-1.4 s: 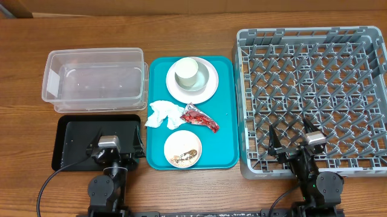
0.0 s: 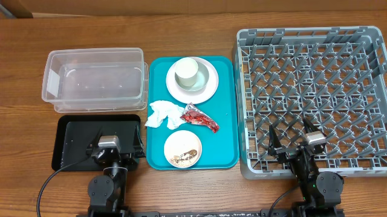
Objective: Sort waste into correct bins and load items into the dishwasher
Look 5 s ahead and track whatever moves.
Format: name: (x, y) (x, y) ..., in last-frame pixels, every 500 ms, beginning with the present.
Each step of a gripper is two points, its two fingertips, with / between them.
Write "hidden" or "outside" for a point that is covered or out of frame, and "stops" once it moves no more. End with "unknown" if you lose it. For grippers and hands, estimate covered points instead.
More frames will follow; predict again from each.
robot's left gripper: (103, 129)/(135, 126) (103, 129)/(135, 126) (103, 129)/(135, 126) (103, 129)/(135, 126) (103, 129)/(135, 126) (103, 129)/(135, 126) (103, 129)/(135, 126) (101, 128)/(134, 125) (104, 125)/(136, 123) (133, 123)/(156, 131) (133, 121)/(159, 124)

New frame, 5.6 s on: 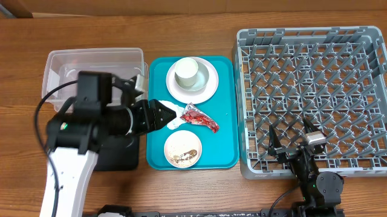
small white bowl: (183, 149) (183, 149) (183, 149) (183, 149) (183, 149) (183, 149) (182, 148) (179, 146) (174, 141) (168, 139) (151, 129)
white rice: (183, 150) (183, 150) (183, 150) (183, 150) (183, 150) (183, 150) (182, 150) (179, 147) (174, 142) (168, 140) (151, 130)
robot's left gripper: (164, 119)/(174, 114) (204, 136)/(204, 136) (202, 142)/(210, 143) (198, 145)/(205, 146) (199, 146)/(204, 146) (199, 146)/(203, 146) (199, 146)/(202, 147) (199, 148)/(199, 148) (191, 144)/(191, 144) (186, 144)/(186, 144) (171, 130)/(171, 130)

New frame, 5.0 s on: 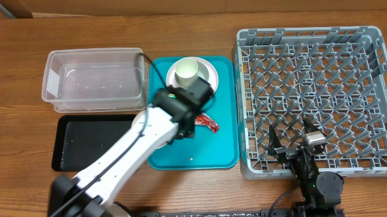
small white bowl: (151, 129) (127, 128) (112, 131) (104, 133) (99, 136) (99, 135) (99, 135) (94, 135) (93, 133) (84, 133) (83, 128)
brown food scrap: hidden (128, 133) (114, 135) (103, 140) (99, 143) (99, 142) (98, 142) (94, 142) (93, 142) (85, 143) (83, 146)
white rice: (151, 130) (127, 129) (112, 132) (102, 137) (96, 142) (95, 142) (94, 142) (91, 144) (90, 146) (86, 149) (86, 153)
robot's left gripper: (171, 130)/(171, 130) (143, 122)/(143, 122) (126, 122)/(126, 122) (108, 125)/(108, 125) (99, 128)/(99, 128) (99, 127)/(99, 127) (99, 127)/(99, 127) (92, 127)/(92, 127) (91, 126)/(91, 126) (81, 128)/(81, 128) (79, 126)/(79, 126)

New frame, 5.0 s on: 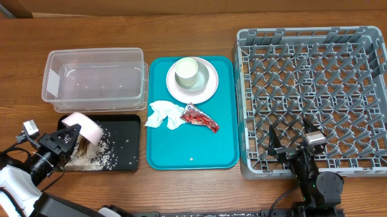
small white bowl: (83, 128) (83, 125) (81, 122) (91, 115) (106, 120) (133, 128) (156, 136) (176, 146) stops
brown food scrap: (83, 146) (77, 162) (77, 162) (77, 162) (77, 162) hidden hidden (77, 162) (77, 162) (77, 162) hidden
robot's left gripper: (79, 126)/(79, 126) (79, 124)/(79, 124) (78, 121)/(78, 121) (89, 113)/(89, 113) (95, 117)/(95, 117) (132, 118)/(132, 118) (182, 138)/(182, 138) (187, 147)/(193, 148) (186, 131)/(199, 133) (156, 107)/(170, 107) (160, 112)/(173, 114)

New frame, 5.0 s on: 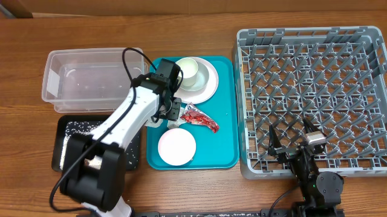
crumpled white napkin: (165, 115) (165, 115) (164, 110) (154, 98) (130, 92) (107, 87) stops
red foil wrapper: (200, 118) (200, 118) (200, 118) (200, 118) (200, 118) (200, 118) (200, 118) (200, 118) (195, 125) (192, 129) (192, 129)
robot's left gripper: (160, 112)/(173, 114) (164, 112)/(171, 113) (166, 114)/(166, 114) (150, 78)/(150, 78) (100, 76)/(100, 76) (86, 83)/(100, 78) (157, 87)/(170, 89) (202, 105)/(212, 115) (201, 113)/(209, 125) (202, 118)/(206, 125) (200, 111)/(206, 120)

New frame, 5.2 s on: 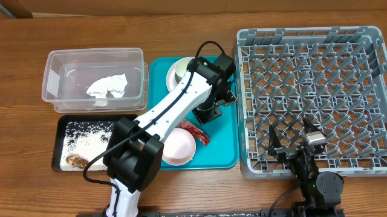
robot's left gripper: (199, 112)/(205, 122) (198, 109)/(206, 126) (202, 112)/(208, 131) (202, 123)/(207, 140) (203, 129)/(206, 143) (204, 131)/(206, 141) (204, 133)/(205, 139) (203, 132)/(203, 132) (200, 122)/(203, 138) (196, 123)/(201, 139) (196, 131)/(196, 131)

